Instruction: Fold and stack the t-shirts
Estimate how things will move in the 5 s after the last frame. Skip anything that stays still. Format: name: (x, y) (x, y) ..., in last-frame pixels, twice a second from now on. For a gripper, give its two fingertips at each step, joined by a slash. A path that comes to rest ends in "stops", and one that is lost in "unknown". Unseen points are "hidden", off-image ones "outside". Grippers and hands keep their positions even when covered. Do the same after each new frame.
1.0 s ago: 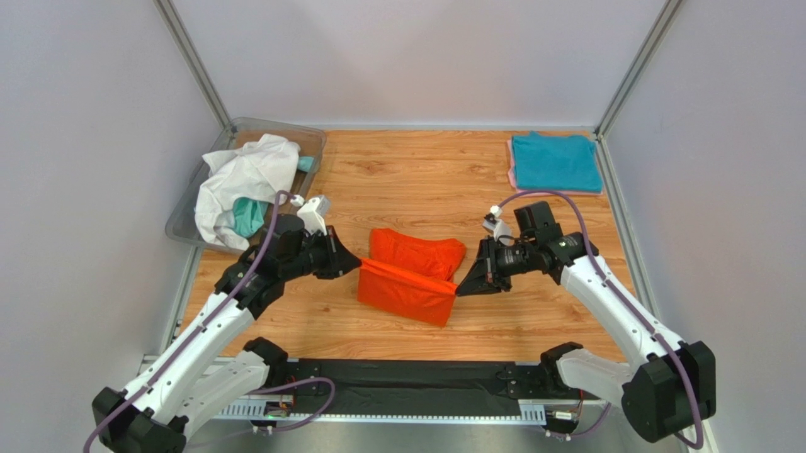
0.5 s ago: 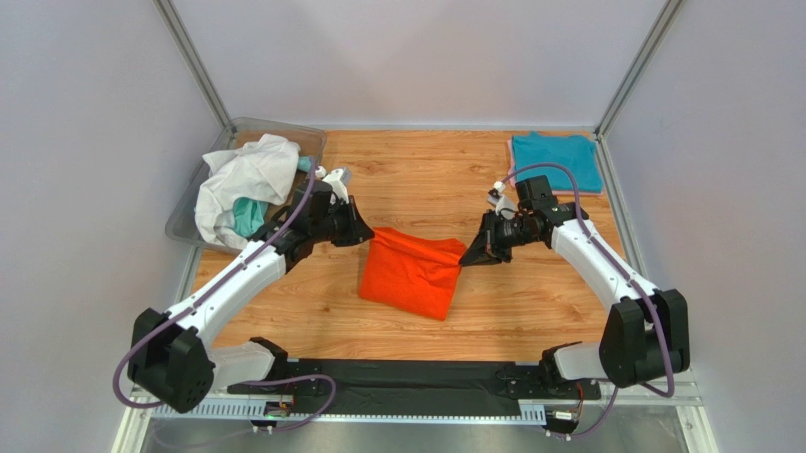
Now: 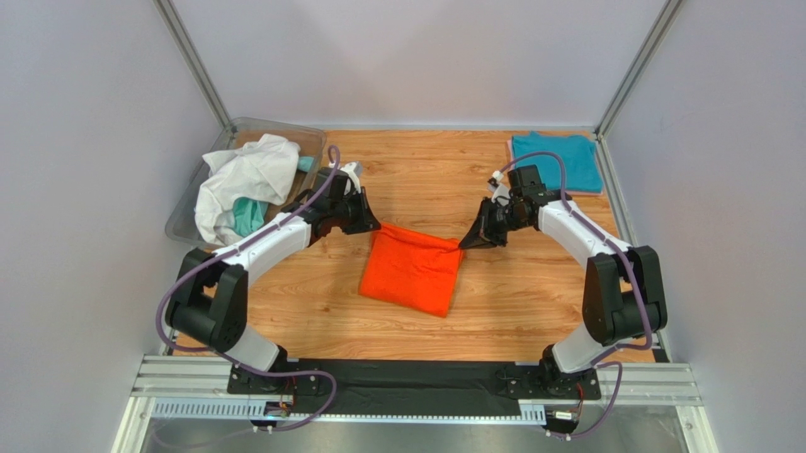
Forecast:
orange t-shirt: (412, 269) (415, 266) (416, 266) (416, 265) (418, 260) (418, 260) (418, 260) (416, 259) (414, 253) (435, 235) (484, 192)
robot's left gripper: (380, 226)/(380, 226) (379, 223)/(390, 221) (378, 213)/(404, 211) (394, 234)/(418, 229) (387, 228)/(412, 223) (320, 229)/(351, 228) (303, 275)/(335, 268) (303, 275)/(335, 269) (303, 276)/(335, 269) (297, 279)/(330, 271) (291, 282)/(324, 272)
robot's right gripper: (461, 246)/(461, 246) (460, 232)/(465, 235) (437, 223)/(463, 233) (422, 232)/(448, 241) (429, 225)/(458, 230) (474, 222)/(509, 227) (449, 260)/(480, 265) (435, 264)/(457, 266) (435, 259)/(439, 259) (459, 225)/(460, 225) (509, 176)/(509, 176)

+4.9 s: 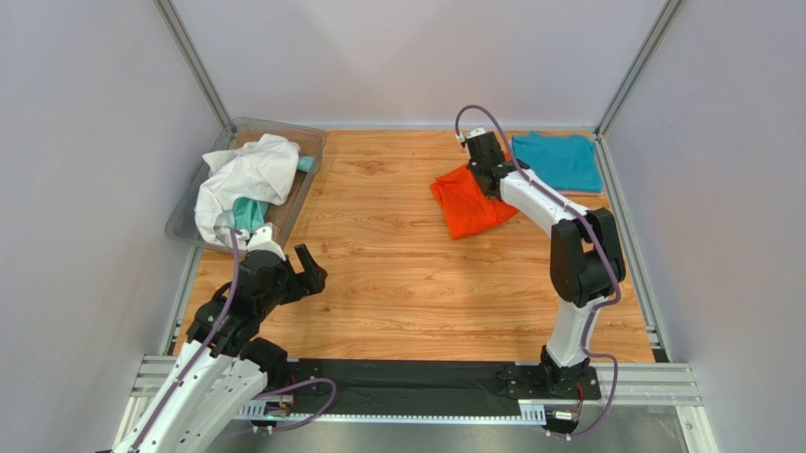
orange t-shirt: (476, 199) (521, 163) (530, 147) (536, 140) (539, 141) (541, 150) (548, 157) stops
robot's right gripper: (500, 185)/(500, 184) (535, 149)/(535, 149) (552, 125)/(552, 125) (556, 118)/(556, 118) (551, 128)/(552, 128) (565, 133)/(565, 133) (580, 148)/(580, 148) (570, 151)/(604, 150) (578, 139)/(616, 147) (554, 194)/(590, 209) (534, 245)/(568, 262)

